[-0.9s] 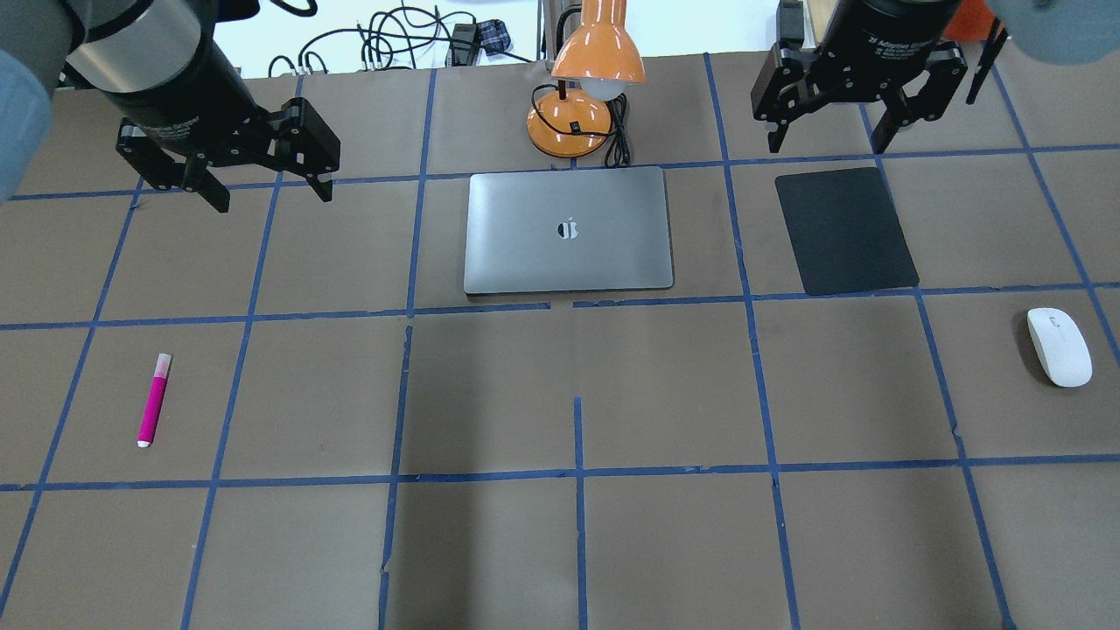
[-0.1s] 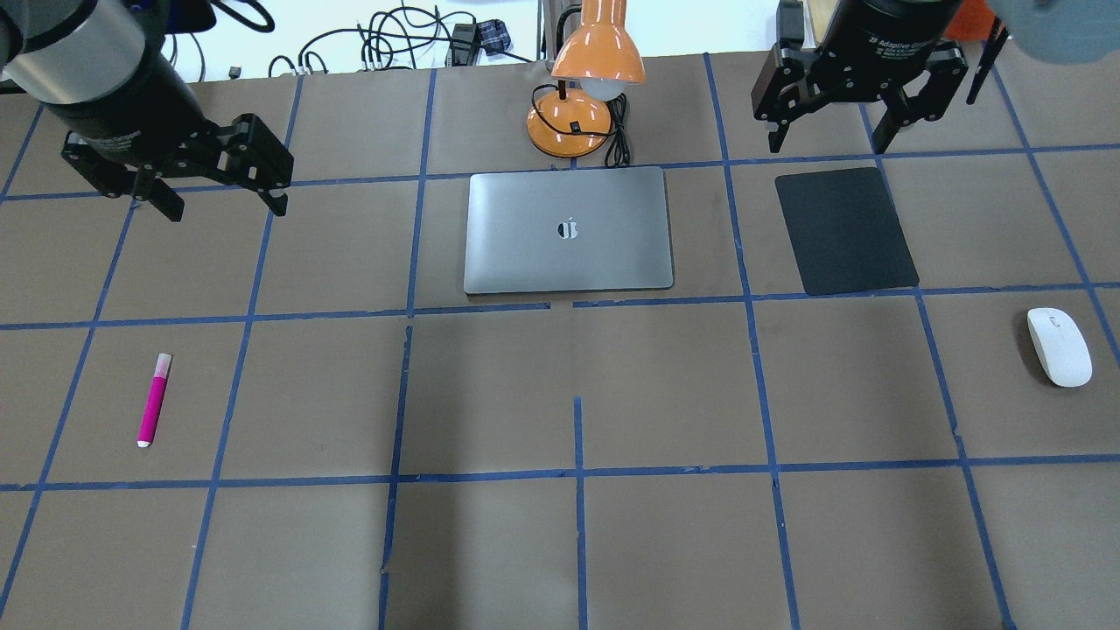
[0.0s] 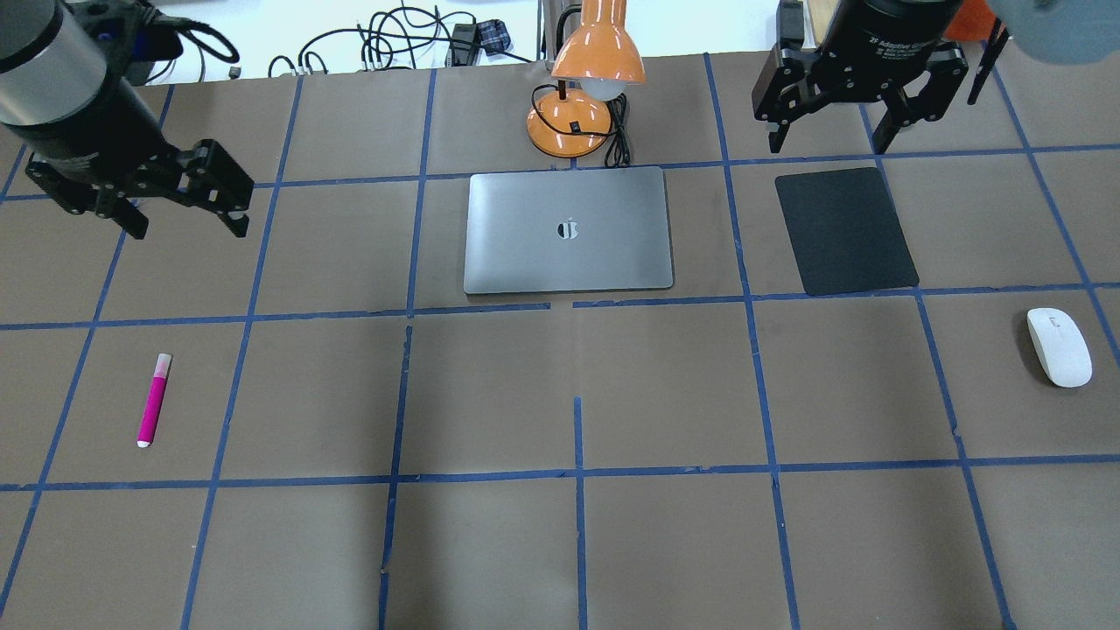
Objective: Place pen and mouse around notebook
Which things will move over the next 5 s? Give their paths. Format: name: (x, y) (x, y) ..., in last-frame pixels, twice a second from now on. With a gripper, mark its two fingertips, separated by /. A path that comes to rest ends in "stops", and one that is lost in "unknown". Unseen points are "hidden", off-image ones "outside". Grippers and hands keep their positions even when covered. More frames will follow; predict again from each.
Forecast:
pink pen: (154, 401) (154, 401) (154, 401) (154, 401) (156, 401) (159, 401) (159, 401) (173, 396) (205, 385) (333, 362) (474, 349)
robot's left gripper: (148, 233)/(241, 230) (63, 328)/(140, 330) (97, 406)/(160, 406) (118, 413)/(176, 411) (137, 411)/(172, 410) (151, 412)/(163, 412) (154, 414)/(165, 413) (153, 415)/(164, 414) (199, 401)/(211, 397) (340, 376)/(350, 367) (491, 352)/(497, 341)
robot's right gripper: (776, 147)/(871, 148) (793, 140)/(887, 145) (821, 111)/(924, 120) (835, 133)/(946, 147) (865, 135)/(965, 152) (944, 140)/(1043, 156) (1020, 188)/(1113, 199) (1046, 282)/outside (1042, 333)/(1115, 336) (1040, 336)/(1109, 338) (1032, 341)/(1098, 344)

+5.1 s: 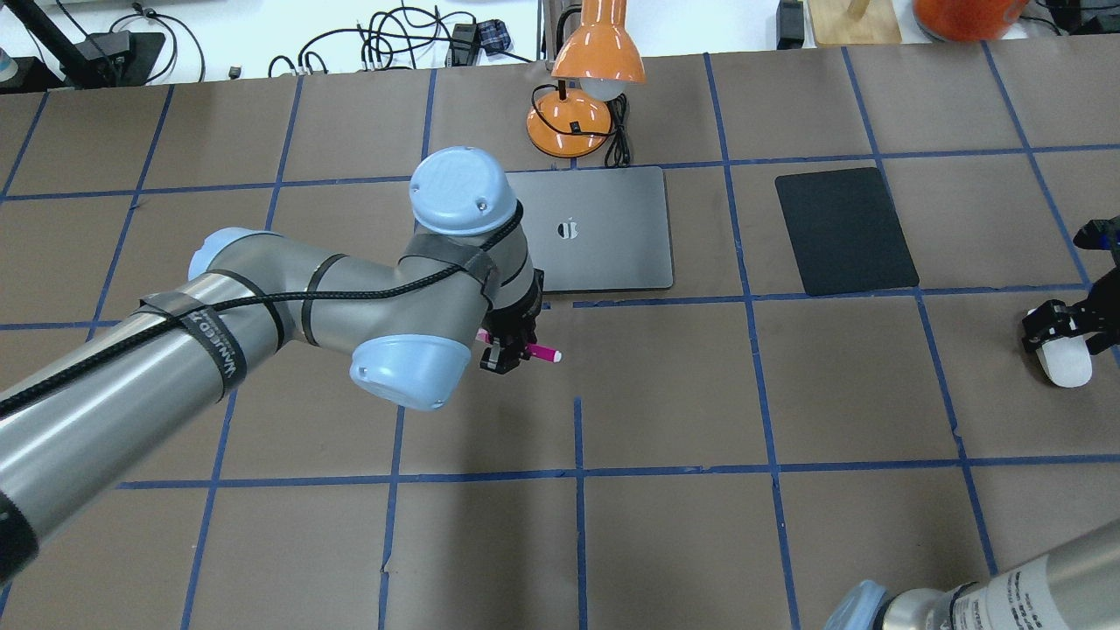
pink pen: (515, 345) (556, 375) (574, 390) stops
white computer mouse: (1059, 347) (1088, 316) (1042, 272) (940, 217) (862, 200) (839, 211) stops
robot's left gripper: (521, 354)/(526, 343) (582, 383)/(585, 372) (583, 403)/(594, 368) (533, 357)/(584, 311) (390, 280)/(474, 260) (284, 239)/(375, 231) (269, 242)/(361, 233) stops
robot's right gripper: (1031, 344)/(1094, 346) (1053, 331)/(1099, 333) (1032, 235)/(1082, 232) (897, 200)/(941, 198) (835, 200)/(874, 198) (813, 216)/(860, 213) (821, 192)/(883, 187) (816, 173)/(888, 163) (798, 180)/(872, 168) (765, 183)/(845, 174) (783, 196)/(873, 186)

